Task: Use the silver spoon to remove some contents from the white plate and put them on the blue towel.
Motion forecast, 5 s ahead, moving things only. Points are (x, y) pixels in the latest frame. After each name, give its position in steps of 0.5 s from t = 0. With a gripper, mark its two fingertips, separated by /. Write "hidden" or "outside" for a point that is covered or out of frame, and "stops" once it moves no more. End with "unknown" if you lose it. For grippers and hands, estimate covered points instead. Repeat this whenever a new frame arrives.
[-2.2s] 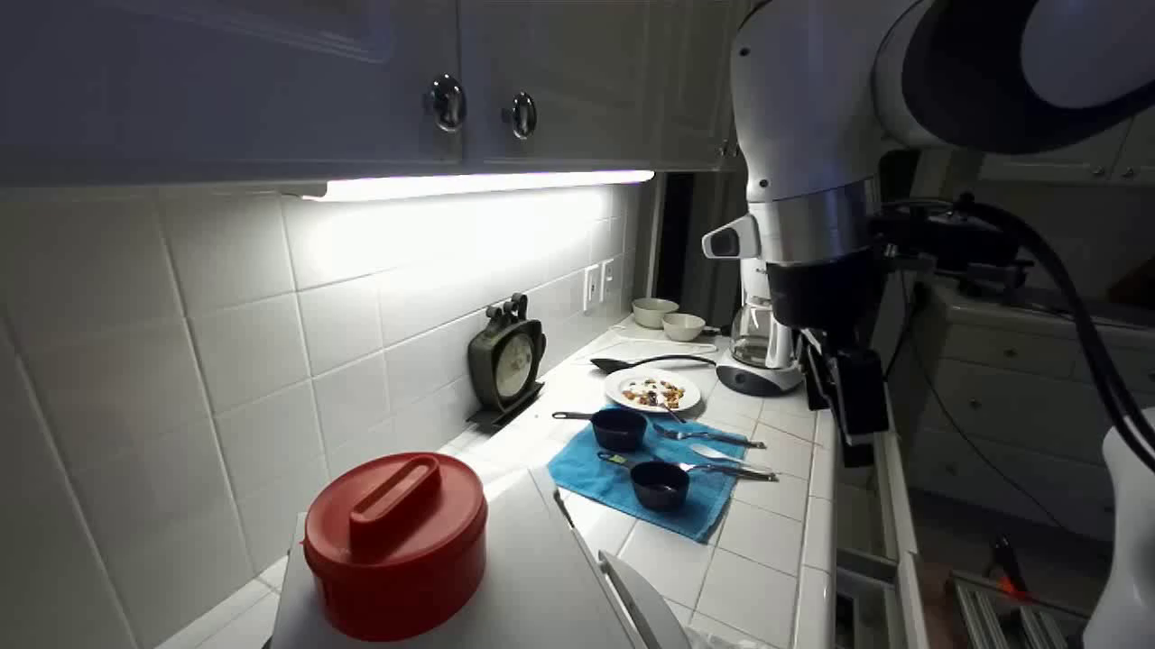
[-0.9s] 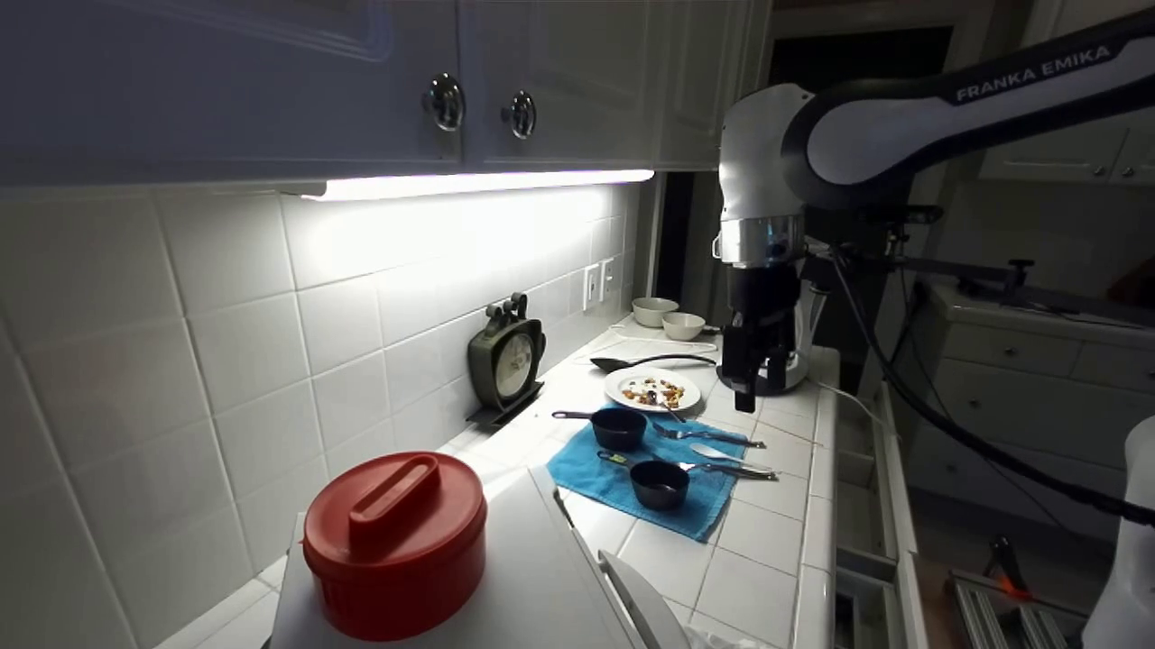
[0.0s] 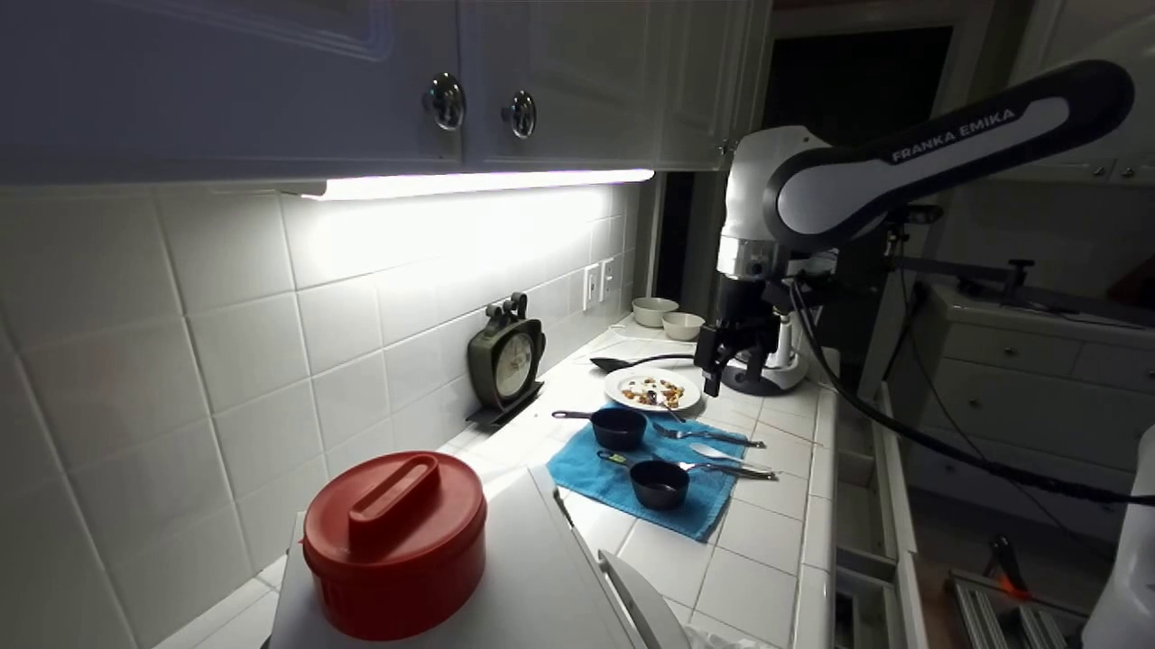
gripper: (752, 381)/(713, 394) (741, 394)/(703, 405) (731, 388)/(696, 400) (725, 386)/(694, 397) (716, 389)/(685, 399) (699, 396)/(669, 406) (693, 401)/(662, 411) (680, 409)/(659, 415) (667, 412)/(663, 413) stops

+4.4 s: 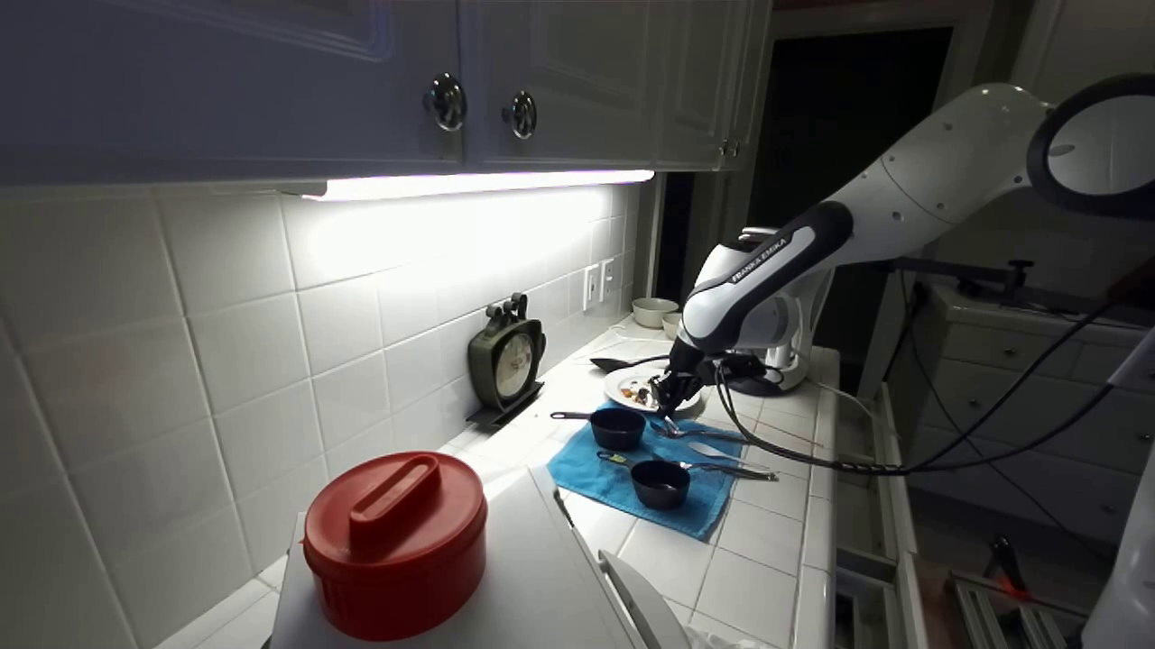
silver spoon: (661, 409) (659, 409) (657, 409) (655, 411) (655, 411) (655, 411) (654, 409) (658, 407) (674, 406) (695, 404) (704, 405)
gripper: (666, 415)/(662, 416) (664, 414)/(662, 415) (664, 413)/(661, 414) (669, 405)/(650, 409) (666, 414)/(647, 419) (657, 419)/(654, 419) (656, 414)/(652, 415) (659, 412)/(655, 413) (686, 404)/(683, 404) (706, 408)/(702, 408) (715, 413)/(712, 412)

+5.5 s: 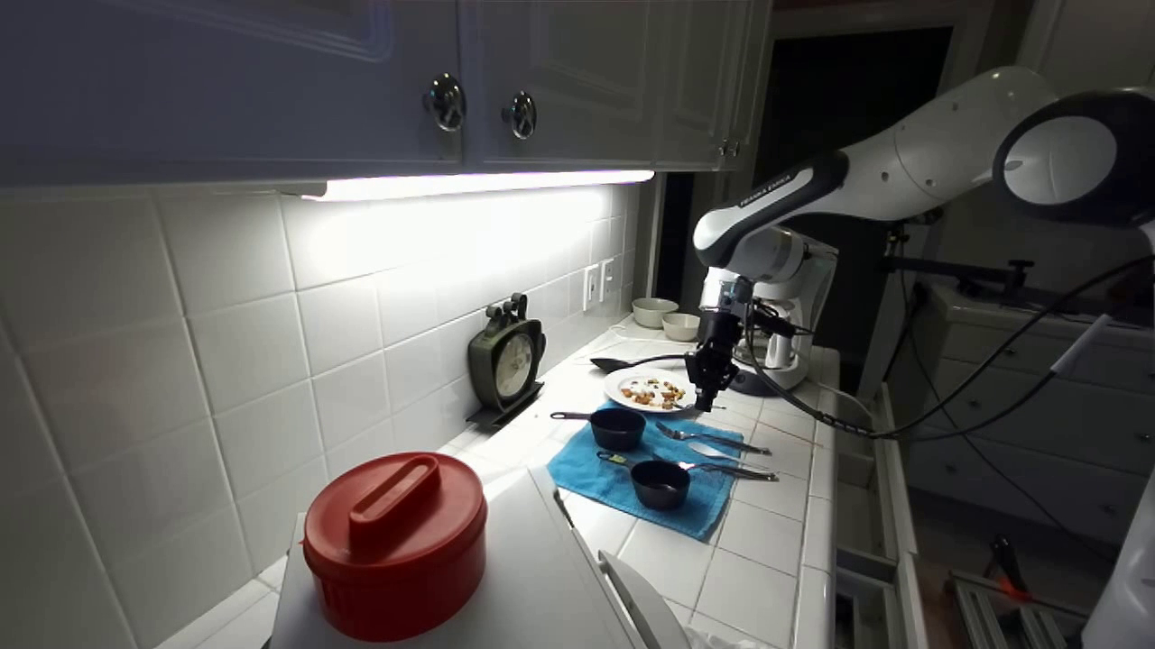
silver spoon: (698, 404) (698, 401) (700, 400) (698, 400) (692, 400) (688, 397) (685, 397) (679, 396) (679, 393) (680, 393) (673, 402)

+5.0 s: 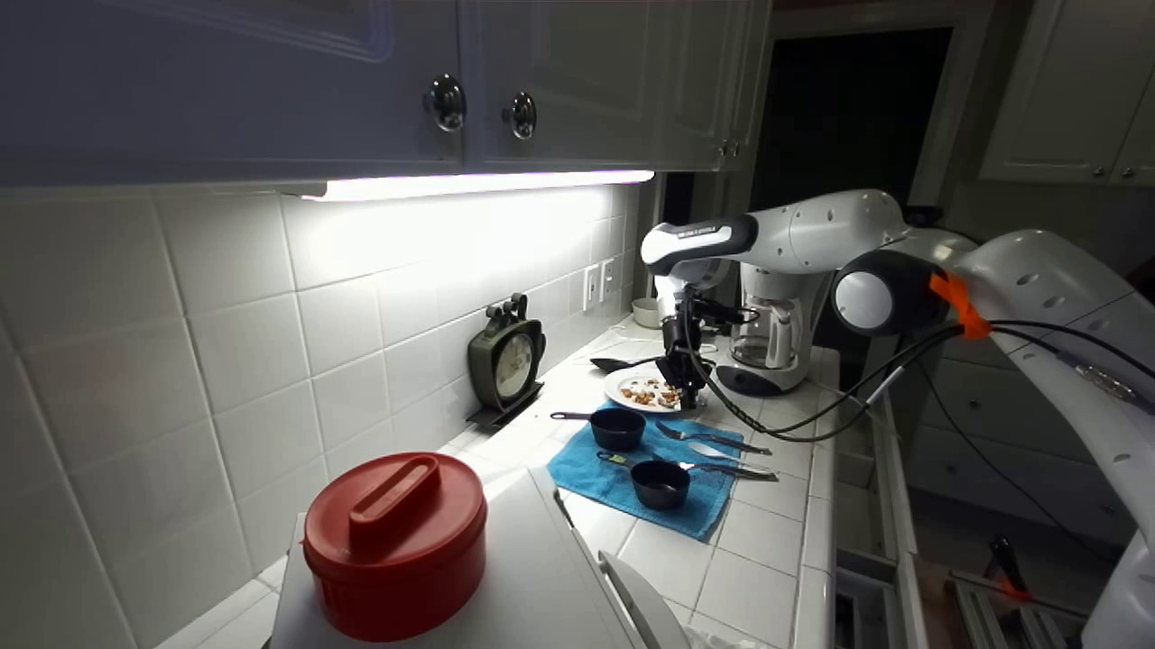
gripper: (694, 410)/(690, 410) (693, 407)/(690, 406) (693, 402)/(690, 402) (680, 395)/(677, 395) (671, 385)/(668, 384) (685, 389)/(666, 387) (708, 391)/(673, 386) (704, 402)/(671, 399) (701, 419)/(674, 419) (689, 420)/(679, 420) (684, 417)/(683, 417)

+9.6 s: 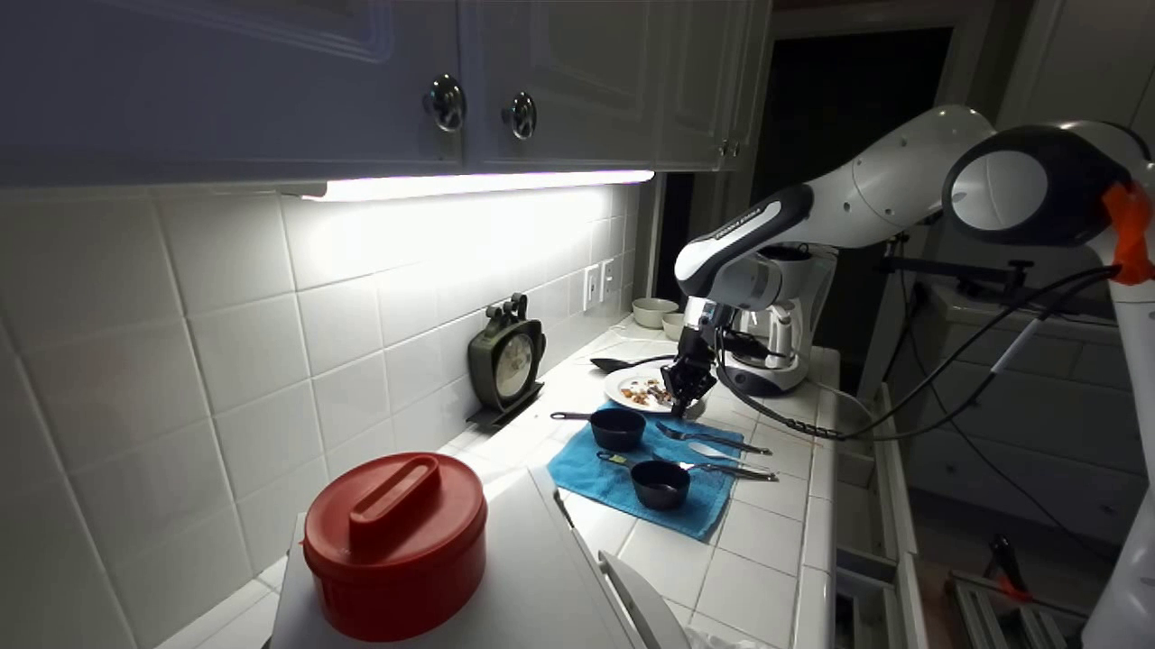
silver spoon: (670, 406) (670, 406) (674, 397) (676, 393) (675, 392) (662, 395) (656, 396) (650, 397) stops
gripper: (680, 417)/(678, 417) (680, 416)/(678, 415) (686, 405)/(684, 405) (690, 401)/(689, 401) (689, 399)/(687, 399) (674, 400)/(672, 401) (661, 399)/(659, 399) (662, 402)/(661, 403) stops

